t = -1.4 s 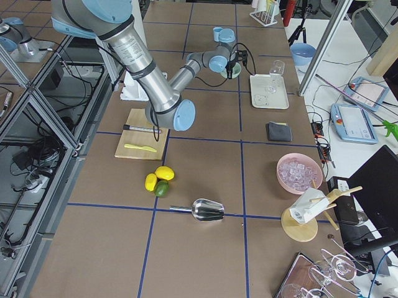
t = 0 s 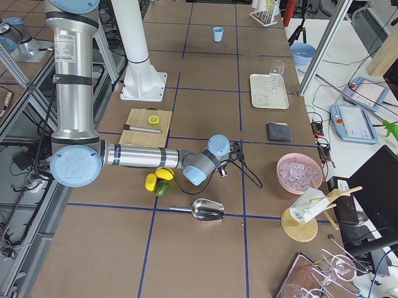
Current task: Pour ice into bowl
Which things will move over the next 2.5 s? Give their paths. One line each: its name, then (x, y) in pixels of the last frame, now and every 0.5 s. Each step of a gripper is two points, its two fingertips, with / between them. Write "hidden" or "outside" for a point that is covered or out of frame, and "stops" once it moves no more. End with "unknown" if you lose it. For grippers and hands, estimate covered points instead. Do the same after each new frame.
robot's right gripper: (220, 169)/(220, 169) (223, 166)/(226, 174) (229, 178)/(235, 196) (225, 195)/(230, 217) (221, 198)/(225, 220) (221, 198)/(225, 220)

